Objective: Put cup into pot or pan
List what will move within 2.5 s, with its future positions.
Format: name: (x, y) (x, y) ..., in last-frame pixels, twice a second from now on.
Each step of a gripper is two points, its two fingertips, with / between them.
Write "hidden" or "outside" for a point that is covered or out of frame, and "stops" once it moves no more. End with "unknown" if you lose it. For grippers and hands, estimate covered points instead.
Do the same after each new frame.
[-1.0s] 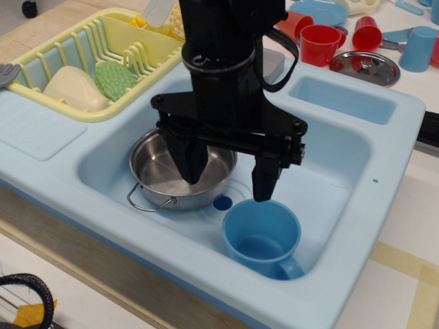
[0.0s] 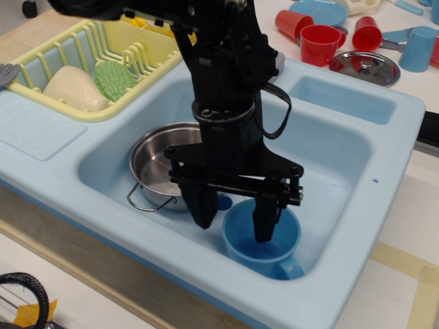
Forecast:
blue plastic cup: (263, 241) (264, 236) (268, 212) (240, 149) (202, 130) (182, 153)
black gripper: (205, 228)/(263, 242) (222, 232)/(244, 236) (221, 211)/(239, 212) (195, 148)/(212, 148) (161, 132)/(177, 132) (144, 132)/(175, 136)

